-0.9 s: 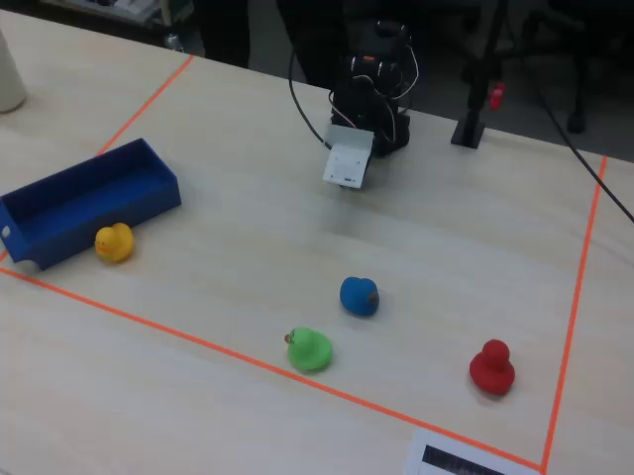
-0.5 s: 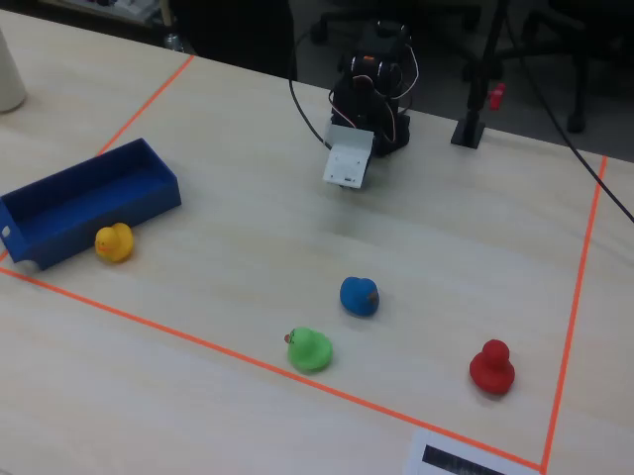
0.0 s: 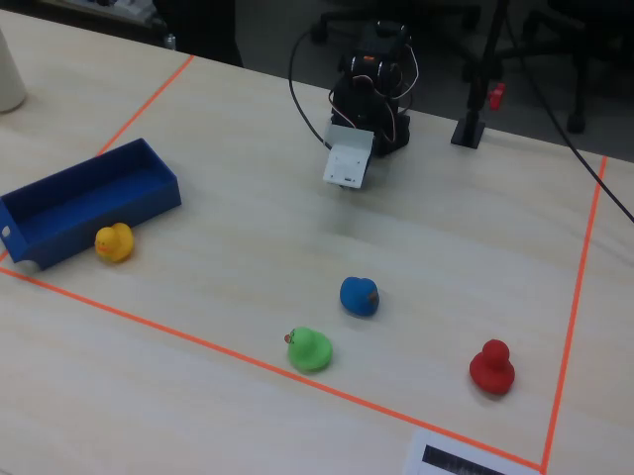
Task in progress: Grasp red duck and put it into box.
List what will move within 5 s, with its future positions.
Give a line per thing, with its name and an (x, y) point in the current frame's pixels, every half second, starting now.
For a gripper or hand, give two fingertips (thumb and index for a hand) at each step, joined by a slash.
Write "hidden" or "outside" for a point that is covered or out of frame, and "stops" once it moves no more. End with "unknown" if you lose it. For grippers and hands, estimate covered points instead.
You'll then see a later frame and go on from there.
red rubber duck: (492, 368) (492, 368) (492, 368) (492, 368) (492, 368) (492, 368) (492, 368) (492, 368) (492, 368) (492, 368) (469, 359)
gripper: (346, 189)/(347, 189) (346, 189)/(347, 189) (346, 189)/(347, 189) (346, 189)/(347, 189) (346, 189)/(347, 189) (349, 209)/(358, 210) (422, 238)/(449, 232) (449, 293)/(484, 285) (472, 339)/(511, 329) (488, 360)/(528, 350) (483, 368)/(505, 363)

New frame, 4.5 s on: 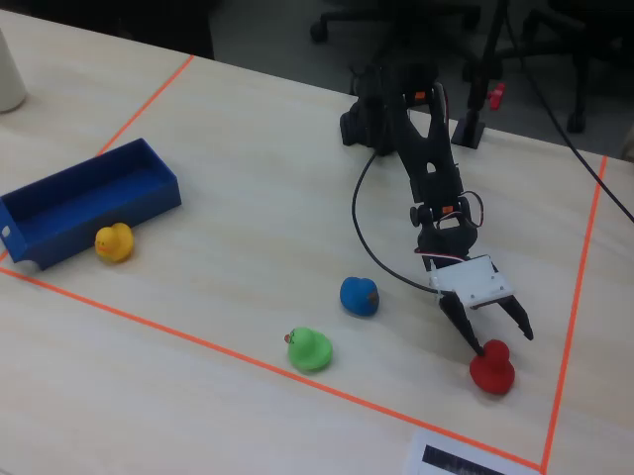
red rubber duck: (492, 368) (469, 359) (446, 351) (340, 274) (137, 153) (86, 154) (87, 195) (92, 205) stops
human hand: outside outside outside outside outside (620, 223)/(628, 233) (594, 256)/(609, 264) outside outside outside outside
gripper: (488, 360)/(528, 350) (483, 368)/(505, 363) (471, 360)/(479, 359) (343, 265)/(350, 265) (121, 116)/(123, 119) (91, 153)/(90, 156) (87, 196)/(87, 199) (82, 183)/(80, 201) (184, 130)/(184, 130) (331, 172)/(331, 172) (341, 186)/(341, 186)

